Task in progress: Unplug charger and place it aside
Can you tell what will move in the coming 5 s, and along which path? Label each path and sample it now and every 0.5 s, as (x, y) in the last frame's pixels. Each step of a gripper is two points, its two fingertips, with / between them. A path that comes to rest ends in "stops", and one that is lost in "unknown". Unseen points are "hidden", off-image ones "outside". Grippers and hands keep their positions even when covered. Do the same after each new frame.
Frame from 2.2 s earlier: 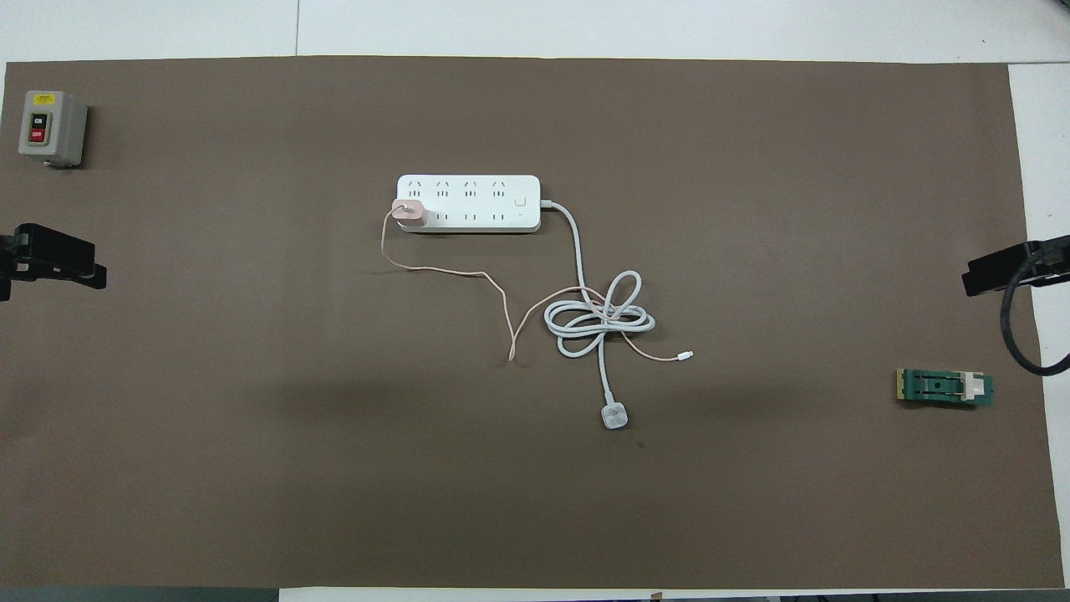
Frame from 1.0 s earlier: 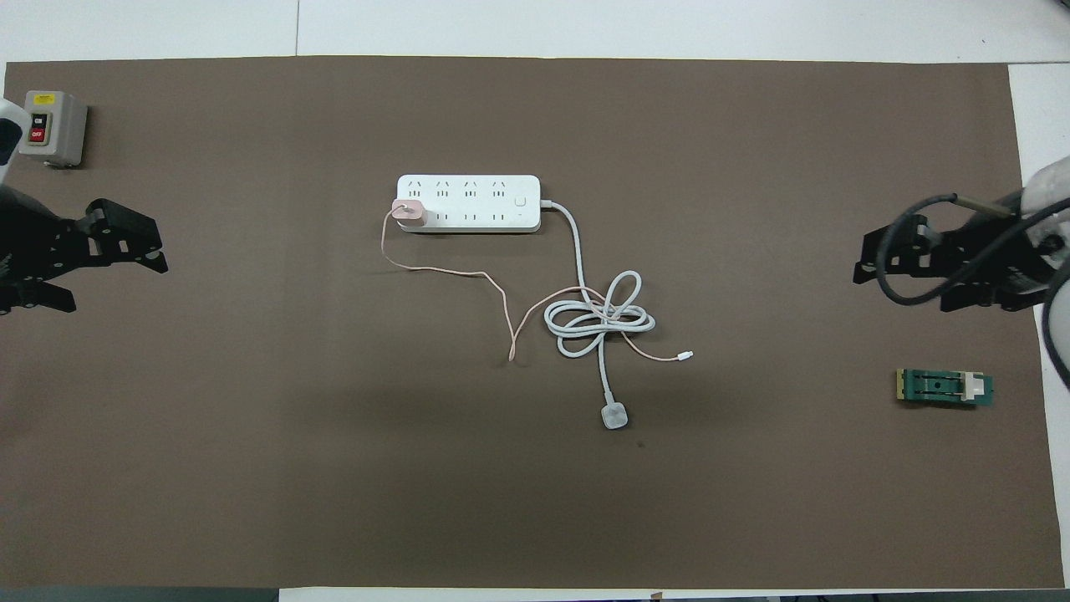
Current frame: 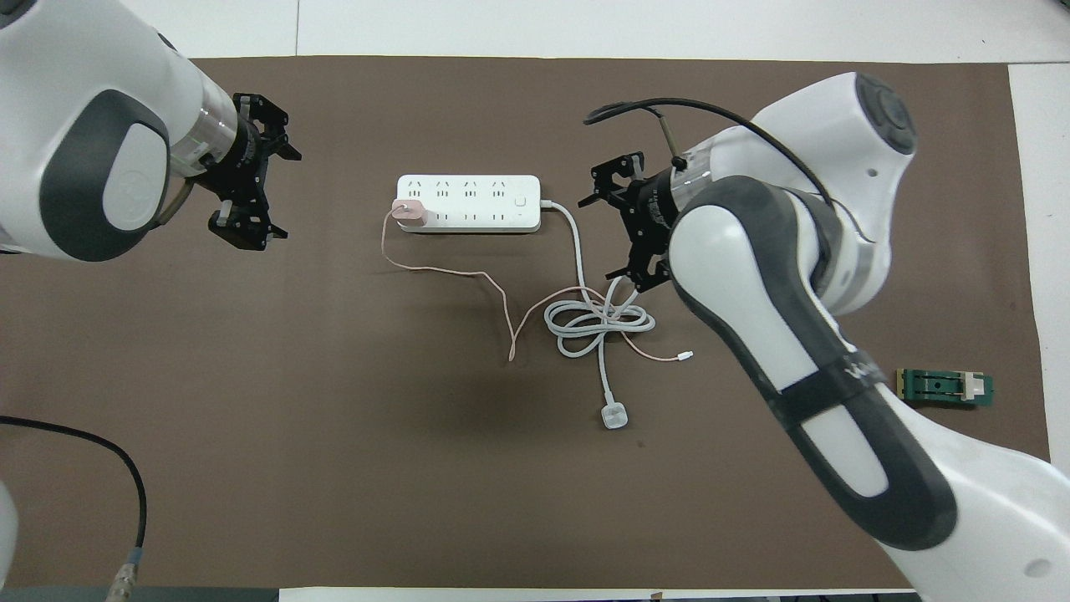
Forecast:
robot's left gripper: (291, 158)/(279, 230) (349, 160)/(348, 229) (400, 184)/(401, 246) (424, 184)/(425, 244) (397, 177)/(400, 236) (402, 177)/(404, 234) (406, 171)/(406, 229) (407, 170)/(406, 227) (407, 170)/(405, 221) (408, 194)/(406, 220) (408, 202)/(406, 219)
robot's right gripper: (611, 271)/(585, 206) (521, 234)/(521, 174) (494, 220)/(497, 164) (503, 220)/(500, 164) (498, 226)/(494, 170) stops

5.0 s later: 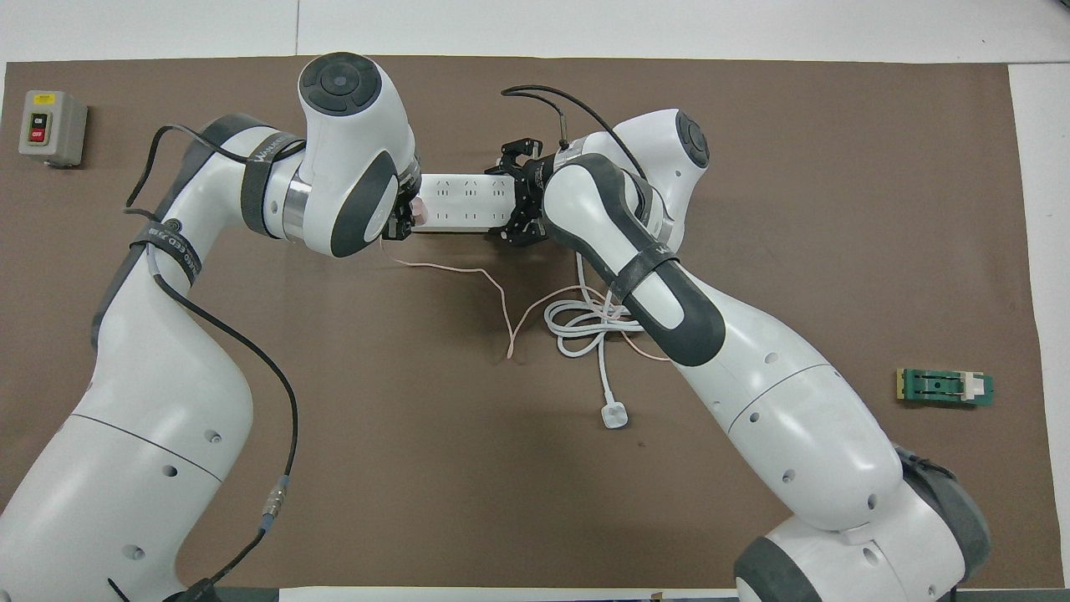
pink charger: (411, 211) (404, 203) (378, 194) (242, 216) (48, 255) (10, 313) (96, 310) (153, 308) (146, 323) stops
robot's left gripper: (408, 202)/(406, 219) (407, 200)/(405, 218) (374, 186)/(371, 207) (295, 183)/(282, 202) (66, 219)/(41, 234) outside (114, 296)/(94, 300) (179, 298)/(162, 302) (129, 325)/(99, 329) (95, 311)/(40, 316) (55, 275)/outside
robot's right gripper: (493, 229)/(488, 177) (493, 229)/(488, 177) (493, 229)/(488, 177) (493, 229)/(488, 177) (492, 229)/(488, 177) (492, 222)/(487, 164) (539, 183)/(537, 117) (638, 161)/(630, 86) (731, 167)/(703, 90) (845, 175)/(781, 132) (957, 172)/(874, 166)

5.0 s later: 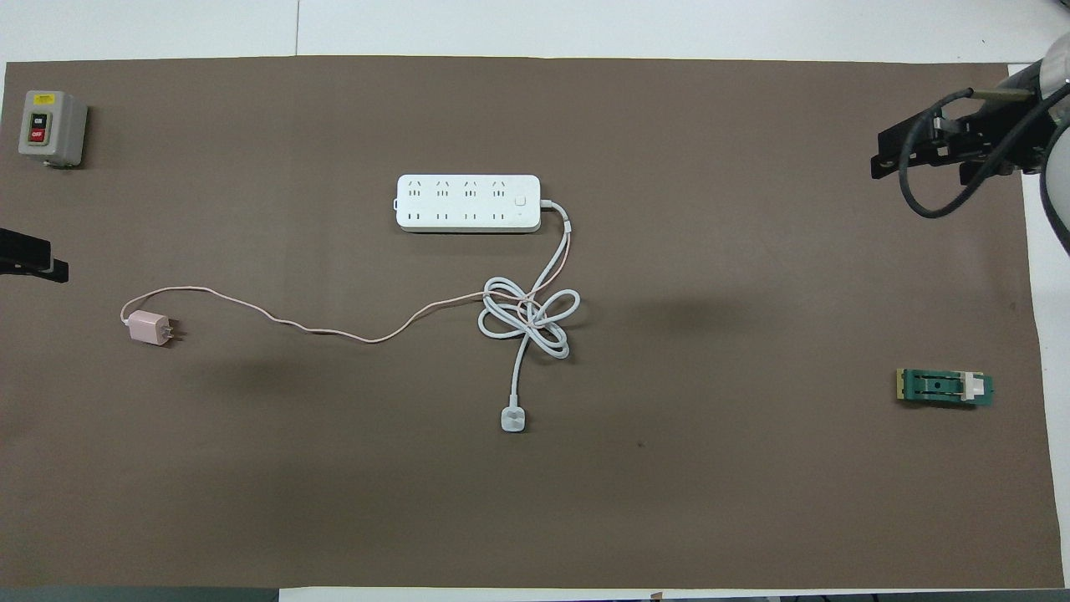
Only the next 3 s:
robot's left gripper: (57, 273)/outside (34, 299)/outside (72, 292)/outside (73, 276)/outside (91, 294)/outside (102, 298)/(7, 321) (139, 296)/(48, 317)
robot's right gripper: (962, 173)/(878, 168) (1026, 236)/(939, 249) (1065, 267)/(972, 282) outside/(977, 290) outside/(984, 289) (1064, 280)/(967, 282) (1063, 281)/(966, 283)

